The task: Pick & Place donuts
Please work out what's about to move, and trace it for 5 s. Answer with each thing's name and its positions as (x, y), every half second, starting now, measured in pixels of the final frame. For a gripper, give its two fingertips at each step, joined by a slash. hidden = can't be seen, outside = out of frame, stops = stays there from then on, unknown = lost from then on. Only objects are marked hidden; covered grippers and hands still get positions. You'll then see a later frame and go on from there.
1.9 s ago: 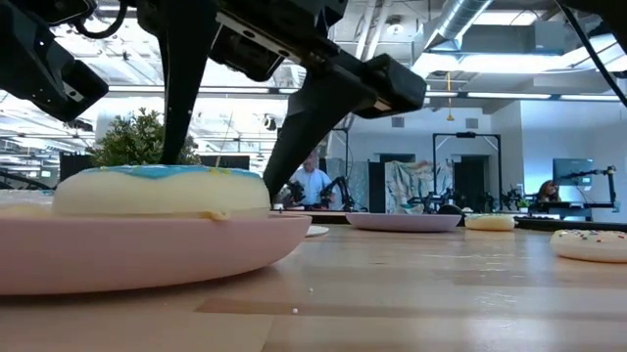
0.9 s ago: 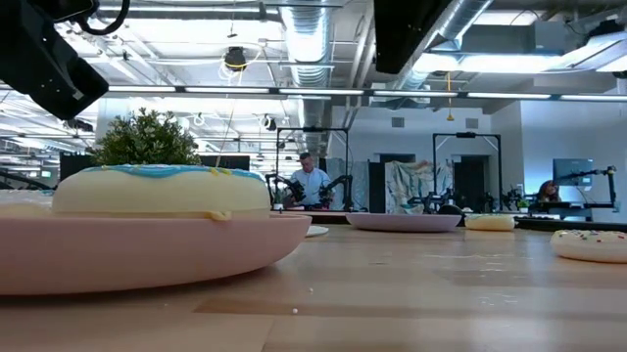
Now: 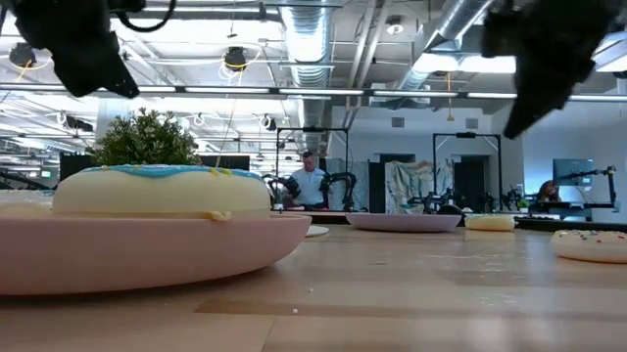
robot's left gripper: (138, 93)/(138, 93) (10, 118)/(10, 118) outside outside outside outside outside outside outside outside outside
robot's right gripper: (507, 139)/(507, 139) (523, 169)/(523, 169) (525, 182)/(525, 182) (546, 182)/(546, 182) (591, 176)/(591, 176) (600, 175)/(600, 175) (600, 176)/(600, 176) (601, 176)/(601, 176) (600, 176)/(601, 176) (599, 175)/(599, 175) (622, 177)/(622, 177)

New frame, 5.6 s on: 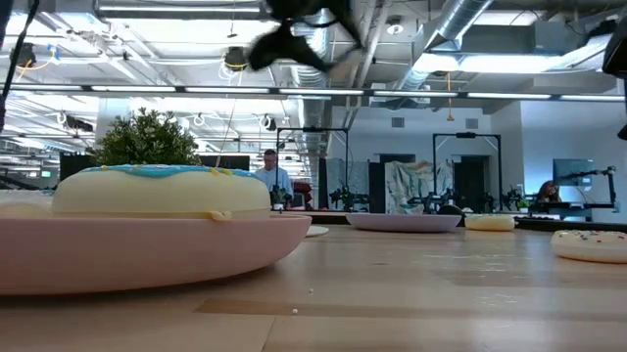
small pale purple donut: (343, 60) (413, 107) (425, 189) (418, 198) (411, 205) hidden hidden hidden hidden hidden hidden
robot's left gripper: (337, 79)/(363, 55) (414, 111)/(435, 95) (425, 190)/(443, 181) (408, 205)/(426, 201) (408, 209)/(427, 205) (404, 207)/(428, 202) (429, 133)/(442, 127) (512, 66)/(513, 65) (451, 65)/(451, 65) (266, 73)/(266, 73) (199, 116)/(199, 116)
robot's right gripper: outside outside (575, 144)/(575, 144) (542, 151)/(542, 151) (535, 153)/(535, 153) (535, 152)/(535, 152) (544, 156)/(544, 156) (592, 167)/(592, 167) (564, 144)/(564, 144) (524, 137)/(524, 137) (478, 134)/(481, 137)

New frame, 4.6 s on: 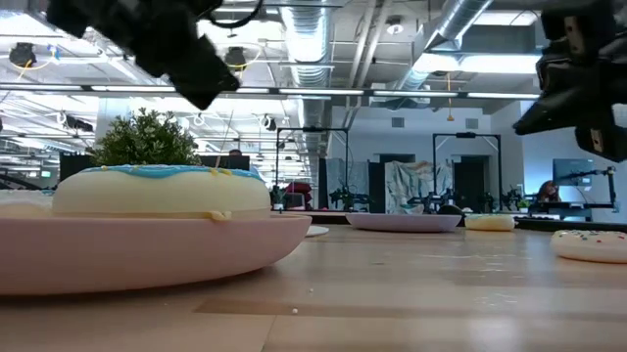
robot's left gripper: (243, 82)/(243, 82) (202, 100)/(202, 100) (209, 66)/(209, 66) (211, 69)/(211, 69) (211, 69)/(211, 69) (210, 67)/(210, 67) (209, 70)/(209, 70) stops
robot's right gripper: (515, 133)/(515, 133) (472, 130)/(477, 135) (469, 139)/(489, 145) (486, 198)/(509, 199) (488, 211)/(510, 209) (494, 220)/(516, 216) (492, 222)/(513, 220) (488, 222)/(509, 221) (482, 224)/(511, 222) (484, 224)/(505, 223) (489, 224)/(504, 223)

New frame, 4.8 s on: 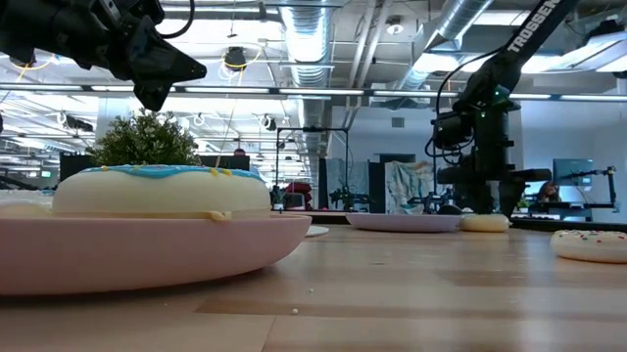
yellow iced donut: (484, 223) (486, 223) (488, 188) (399, 122) (311, 56) (184, 57) (153, 100) (140, 150) stops
robot's left gripper: (206, 70)/(206, 70) (206, 70)/(206, 70) (206, 71)/(206, 71) (206, 71)/(206, 71) (203, 69)/(203, 69) (195, 70)/(195, 70) (182, 50)/(182, 50) (177, 57)/(177, 57) (177, 64)/(177, 64) (170, 107)/(170, 107) (177, 98)/(177, 98)
robot's right gripper: (488, 224)/(504, 223) (491, 224)/(505, 223) (494, 190)/(507, 191) (466, 141)/(480, 147) (357, 74)/(372, 93) (206, 79)/(233, 103) (163, 132)/(198, 154) (170, 138)/(220, 168) (190, 36)/(241, 88) (346, 40)/(360, 59) (413, 104)/(420, 112)

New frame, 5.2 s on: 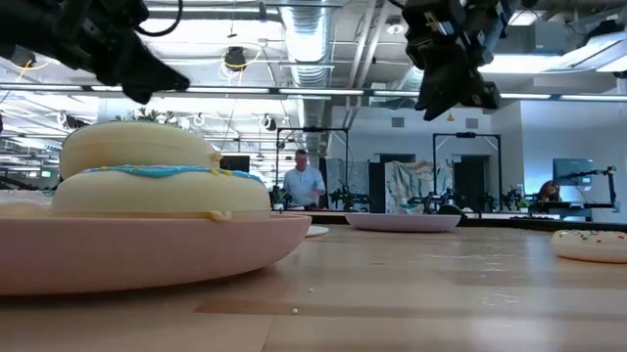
robot's left gripper: (188, 83)/(188, 83) (215, 74)/(215, 74) (187, 77)/(187, 77) (167, 52)/(167, 52) (163, 62)/(163, 62) (158, 83)/(158, 83) (158, 91)/(158, 91) stops
robot's right gripper: (420, 113)/(425, 120) (406, 118)/(410, 124) (406, 121)/(409, 127) (396, 116)/(400, 122) (396, 114)/(400, 120) (398, 116)/(402, 123) (383, 105)/(387, 112) (455, 125)/(462, 129) (511, 144)/(534, 152) (552, 220)/(614, 224) (562, 262)/(624, 260)

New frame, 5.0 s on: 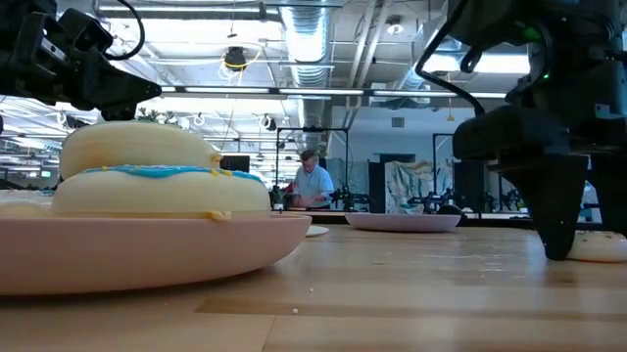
white donut with sprinkles: (590, 246) (588, 245) (585, 243) (564, 238) (516, 226) (467, 214) (437, 213) (424, 213) (422, 213) hidden hidden
lavender plate: (404, 222) (404, 222) (404, 222) (404, 222) (404, 222) (404, 222) (394, 222) (385, 223) stops
robot's right gripper: (562, 262)/(624, 260) (557, 254)/(620, 254) (565, 254)/(610, 254) (560, 231)/(598, 233) (438, 143)/(460, 153) (434, 192)/(451, 193) (432, 225)/(447, 224) (408, 210)/(422, 212) (416, 219)/(429, 221) (417, 219)/(435, 221) (416, 191)/(433, 194)

